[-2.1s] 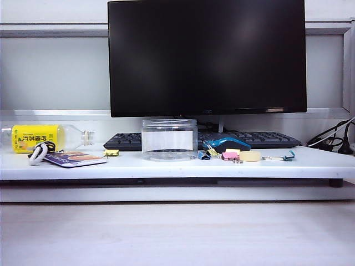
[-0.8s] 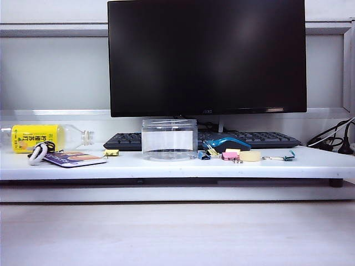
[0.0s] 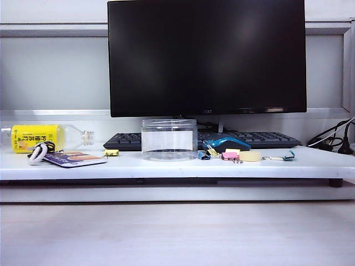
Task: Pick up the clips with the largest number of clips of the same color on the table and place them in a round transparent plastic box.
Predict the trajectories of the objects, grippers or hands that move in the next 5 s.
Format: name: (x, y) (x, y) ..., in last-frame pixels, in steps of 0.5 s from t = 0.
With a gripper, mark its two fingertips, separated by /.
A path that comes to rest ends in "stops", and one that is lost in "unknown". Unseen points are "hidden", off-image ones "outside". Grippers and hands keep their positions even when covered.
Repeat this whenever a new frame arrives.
robot's left gripper: outside outside outside outside outside outside (2, 42)/(20, 10) (49, 78)/(74, 72) (79, 75)/(102, 60) (104, 59)/(124, 36) (141, 22)/outside
robot's right gripper: outside (352, 17)/outside (236, 61)/(250, 73) (232, 113)/(250, 121) (230, 121)/(251, 127) (230, 121)/(251, 127) (230, 122)/(251, 127) (229, 124)/(254, 131) (224, 129)/(248, 137) (219, 143)/(244, 151) (218, 146)/(244, 153)

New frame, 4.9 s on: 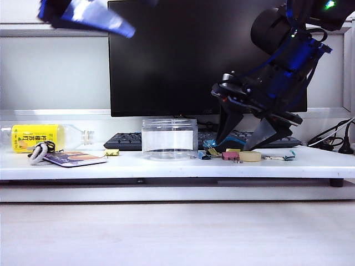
robot's left gripper: (135, 30)/(155, 2) (141, 22)/outside (141, 21)/outside (141, 21)/outside (141, 21)/outside (141, 21)/outside (141, 21)/outside (141, 22)/outside (140, 24)/outside stops
robot's right gripper: (217, 144)/(243, 152) (220, 149)/(244, 155) (224, 152)/(243, 156) (225, 153)/(244, 157) (229, 156)/(241, 158) (224, 151)/(238, 154) (226, 145)/(244, 148) (219, 142)/(238, 143) (216, 153)/(237, 153) (222, 155)/(233, 155) (226, 155)/(233, 155)

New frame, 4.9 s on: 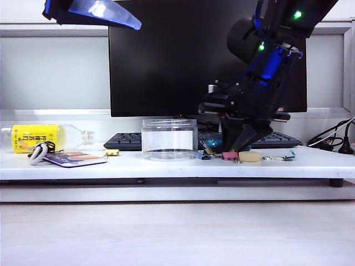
yellow binder clip: (232, 151) (228, 119) (198, 96) (178, 99) (173, 104) (163, 141) (159, 153) stops
robot's left gripper: (140, 25)/outside (137, 31)/(158, 1) (119, 50)/(142, 32) (122, 45)/(144, 27) (121, 45)/(144, 28) (121, 45)/(144, 28) (142, 53)/(163, 30) (159, 54)/(182, 38) (170, 66)/(193, 58) (183, 43)/(207, 29) (191, 59)/(215, 56)
robot's right gripper: (224, 155)/(232, 155) (219, 122)/(226, 123) (183, 90)/(189, 94) (164, 87)/(170, 92) (160, 100)/(166, 105) (159, 103)/(167, 109) (161, 92)/(172, 99) (191, 99)/(202, 103) (205, 109)/(215, 111) (204, 127)/(217, 129) (205, 133)/(219, 134)

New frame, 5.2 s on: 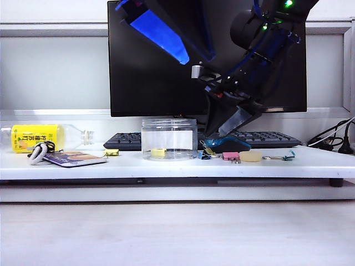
robot's left gripper: (189, 58)/(212, 56) (194, 30)/(218, 23) (194, 30)/(218, 23) (194, 30)/(218, 23) (194, 30)/(218, 23) (192, 32)/(216, 25) stops
robot's right gripper: (206, 136)/(220, 138) (203, 140)/(217, 141) (201, 141)/(217, 142) (203, 149)/(213, 149) (204, 148)/(212, 149) (206, 149)/(211, 150) (205, 149)/(211, 149) (199, 141)/(208, 142) (196, 143)/(204, 144) (198, 145)/(200, 145) (202, 147)/(203, 147)

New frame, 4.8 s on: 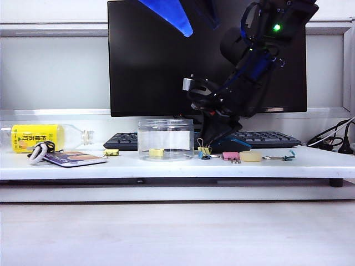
yellow binder clip: (204, 149) (211, 149) (213, 149) (212, 149) (205, 149) stops
robot's left gripper: (192, 32)/(215, 26) (185, 35)/(207, 32) (175, 39)/(196, 39) (173, 42)/(194, 42) (173, 42)/(194, 42) (173, 41)/(194, 41) (173, 41)/(194, 41) (177, 41)/(199, 39) (178, 41)/(200, 39) (180, 40)/(201, 38) (182, 40)/(203, 37)
robot's right gripper: (200, 147)/(201, 147) (207, 143)/(209, 143) (211, 120)/(215, 120) (209, 139)/(217, 139) (205, 139)/(214, 139) (203, 135)/(212, 136) (200, 128)/(209, 130) (215, 125)/(222, 125) (212, 129)/(219, 129) (211, 134)/(217, 133) (206, 136)/(212, 135)

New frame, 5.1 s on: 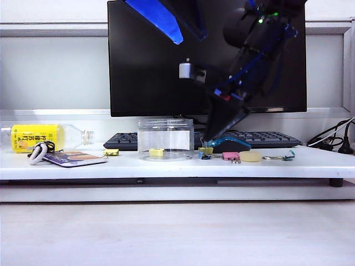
yellow binder clip: (205, 149) (205, 149) (209, 150) (211, 150) (211, 150) (212, 150) (212, 150) (211, 149) (202, 124) (185, 102) (173, 96)
robot's left gripper: (182, 40)/(203, 37) (182, 40)/(203, 37) (182, 40)/(203, 37) (182, 40)/(202, 37) (179, 43)/(199, 40) (176, 44)/(197, 42) (176, 44)/(196, 42) (176, 44)/(196, 42) (171, 46)/(190, 46) (121, 63)/(137, 68) (93, 58)/(110, 60)
robot's right gripper: (205, 140)/(211, 138) (206, 141)/(210, 140) (206, 139)/(206, 139) (202, 137)/(206, 136) (199, 140)/(208, 138) (200, 144)/(208, 142) (203, 150)/(206, 149) (203, 150)/(206, 149) (203, 114)/(205, 114) (181, 92)/(183, 93) (166, 86)/(168, 88)

